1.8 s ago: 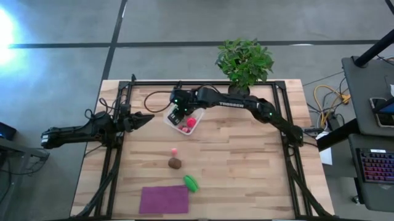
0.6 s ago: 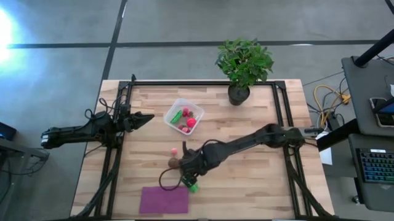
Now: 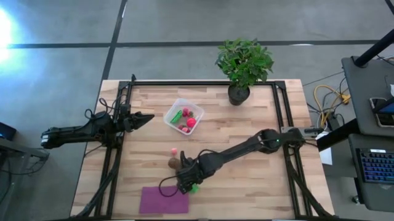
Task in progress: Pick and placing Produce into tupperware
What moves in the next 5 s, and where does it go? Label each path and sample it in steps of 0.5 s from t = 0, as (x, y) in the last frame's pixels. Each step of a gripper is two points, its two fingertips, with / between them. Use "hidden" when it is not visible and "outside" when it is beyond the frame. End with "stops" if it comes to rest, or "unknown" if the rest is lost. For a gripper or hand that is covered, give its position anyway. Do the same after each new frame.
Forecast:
green toy vegetable: (191, 183) (192, 183) (191, 182) (188, 165) (185, 127) (183, 119) stops
right gripper: (195, 179)/(186, 189) (196, 179)/(187, 188) (195, 179)/(186, 186) (191, 162)/(183, 169) (189, 124)/(180, 130) (189, 115)/(178, 124) (187, 127)/(176, 139) (184, 139)/(173, 152) (180, 144)/(171, 155) (179, 147)/(171, 156) (177, 149)/(172, 155)

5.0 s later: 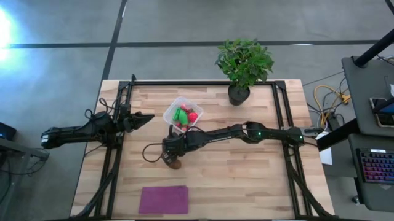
right gripper: (177, 149)/(172, 155) (176, 149)/(172, 154) (180, 136)/(175, 142) (185, 125)/(180, 132) (187, 134)/(182, 149) (183, 151)/(179, 172) (181, 154)/(176, 175) (179, 155)/(175, 175) (174, 156)/(172, 174) (171, 155)/(170, 169) (169, 156)/(168, 167)

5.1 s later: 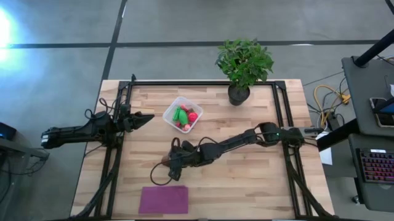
brown kiwi: (168, 161) hidden hidden hidden hidden (189, 120) stops
right gripper: (168, 156)/(167, 167) (183, 125)/(181, 136) (190, 115)/(185, 127) (191, 111)/(183, 128) (189, 113)/(179, 132) (210, 118)/(200, 136) (211, 133)/(203, 148) (231, 127)/(228, 140) (253, 120)/(256, 133) (258, 123)/(263, 135) (255, 125)/(260, 138)

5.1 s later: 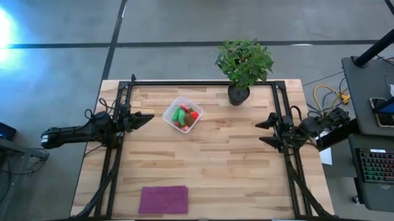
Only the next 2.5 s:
right gripper: (255, 126)/(259, 139) (250, 132)/(253, 144) (247, 134)/(251, 147) stops

